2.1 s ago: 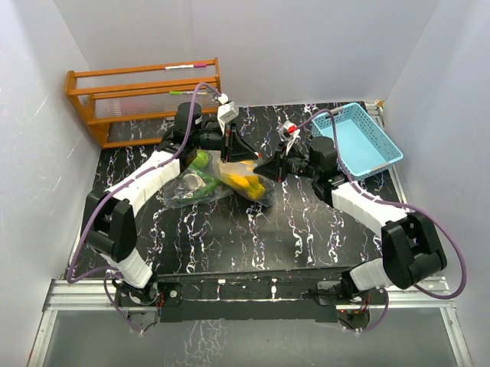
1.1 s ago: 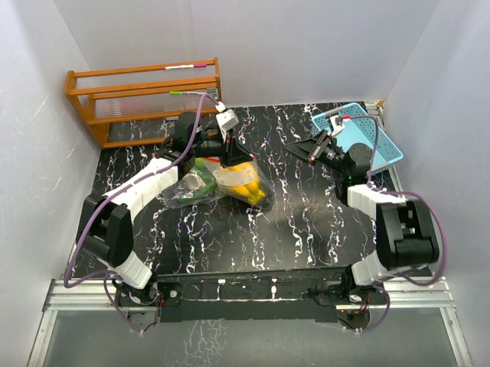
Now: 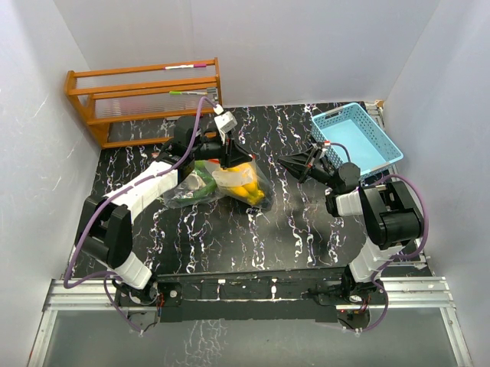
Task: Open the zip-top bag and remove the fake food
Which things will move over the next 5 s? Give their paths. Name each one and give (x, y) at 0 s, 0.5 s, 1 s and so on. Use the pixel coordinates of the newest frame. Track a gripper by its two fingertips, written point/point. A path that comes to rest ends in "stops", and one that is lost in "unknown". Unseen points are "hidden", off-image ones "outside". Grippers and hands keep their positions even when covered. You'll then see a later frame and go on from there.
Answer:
robot's left gripper: (251, 157)/(252, 158) (252, 157)/(252, 158) (251, 164)/(252, 165) (251, 163)/(252, 164) (251, 162)/(252, 163) (252, 160)/(252, 162) (252, 160)/(252, 162) (251, 159)/(251, 161) (250, 159)/(250, 161) (252, 159)/(252, 161) (251, 155)/(254, 168)
robot's right gripper: (278, 157)/(278, 158) (271, 150)/(266, 163) (258, 149)/(264, 153) (256, 155)/(260, 158) (251, 159)/(253, 161) (252, 161)/(253, 162) (252, 161)/(253, 162) (255, 160)/(256, 160) (254, 162)/(259, 163) (251, 171)/(256, 167) (253, 171)/(253, 170)

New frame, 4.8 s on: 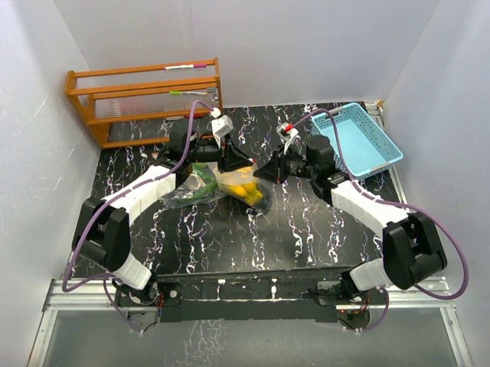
robot's left gripper: (252, 160)/(253, 163) (249, 153)/(253, 166) (248, 147)/(249, 155) (250, 158)/(247, 167) (250, 159)/(247, 166) (249, 153)/(247, 158) (252, 154)/(250, 159) (253, 158)/(251, 162) (252, 163)/(251, 164) (252, 163)/(252, 164) (247, 162)/(246, 163)

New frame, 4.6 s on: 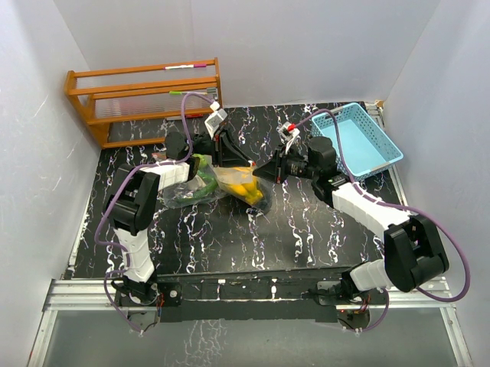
clear zip-top bag with yellow bananas: (242, 183) (241, 183) (240, 183) (240, 179) (248, 181) (254, 183) (250, 181) (250, 181) stops
robot's right gripper: (253, 172)/(253, 171) (256, 169)/(257, 169) (235, 184)/(244, 173) (238, 174)/(239, 173) (261, 165)/(262, 164) (259, 168)/(265, 162) (258, 162)/(262, 160) (257, 159)/(259, 158) (259, 158)/(260, 158) (261, 154)/(267, 153) (255, 152)/(262, 157)

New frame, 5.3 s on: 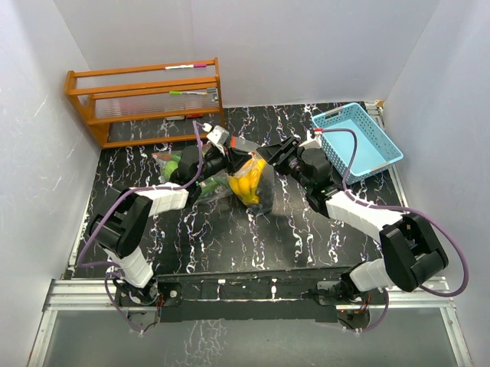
clear zip-top bag with yellow bananas: (251, 176) (252, 174) (252, 174) (252, 174) (252, 174) (253, 173) (255, 169) (252, 167) stops
robot's left gripper: (250, 154)/(251, 155) (252, 152)/(253, 153) (252, 152)/(253, 153) (251, 152)/(252, 152) (251, 152)/(252, 153) (249, 155)/(250, 156) (237, 155)/(238, 156) (236, 154)/(236, 155) (240, 154)/(241, 154) (238, 154)/(239, 154) (239, 148)/(240, 149)
robot's right gripper: (258, 149)/(265, 154) (255, 150)/(260, 155) (253, 148)/(255, 149) (253, 148)/(254, 149) (255, 147)/(256, 148) (259, 146)/(259, 147) (285, 131)/(286, 132) (262, 131)/(273, 140) (243, 143)/(244, 144) (276, 128)/(277, 128) (262, 135)/(272, 140)

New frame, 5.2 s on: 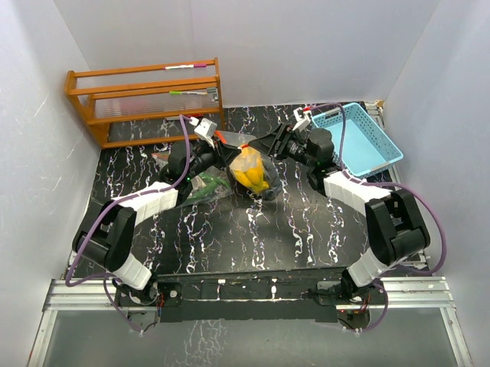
robot's left gripper: (239, 149)/(240, 149) (239, 148)/(240, 149) (237, 147)/(238, 147) (231, 147)/(232, 147) (232, 147)/(233, 147) (230, 146)/(233, 147) (223, 143)/(229, 147) (244, 147)/(244, 156) (244, 155)/(243, 162) (245, 151)/(245, 159) (244, 145)/(243, 152)
robot's right gripper: (250, 142)/(258, 144) (248, 148)/(249, 149) (258, 142)/(259, 142) (256, 139)/(263, 139) (243, 142)/(244, 142) (250, 141)/(251, 141) (259, 136)/(259, 136) (256, 148)/(257, 147) (255, 152)/(255, 152) stops

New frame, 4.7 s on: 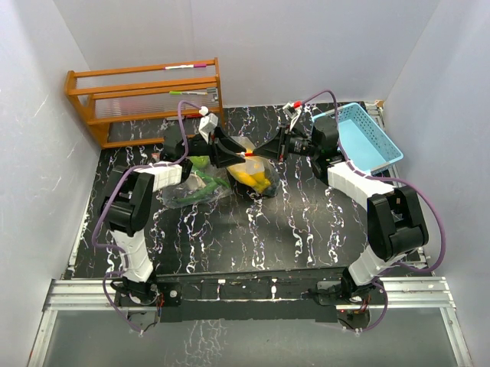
clear zip-top bag with yellow bananas: (252, 168) (251, 168) (251, 168) (251, 168) (251, 168) (250, 168) (248, 167) (257, 163) (259, 164) (234, 146) (253, 168)
robot's left gripper: (246, 151)/(246, 159) (242, 143)/(242, 150) (244, 146)/(243, 152) (244, 153)/(243, 157) (243, 155)/(243, 156) (239, 155)/(239, 157) (231, 155)/(231, 156) (223, 150)/(223, 151) (217, 148)/(218, 149) (210, 131)/(211, 133) (247, 178)/(249, 182)
robot's right gripper: (252, 151)/(253, 151) (252, 152)/(252, 151) (250, 153)/(251, 153) (250, 153)/(250, 152) (250, 152)/(250, 152) (249, 151)/(250, 151) (257, 148)/(257, 147) (281, 135)/(282, 134) (291, 129)/(291, 129) (257, 114)/(257, 113) (277, 139)/(294, 139)

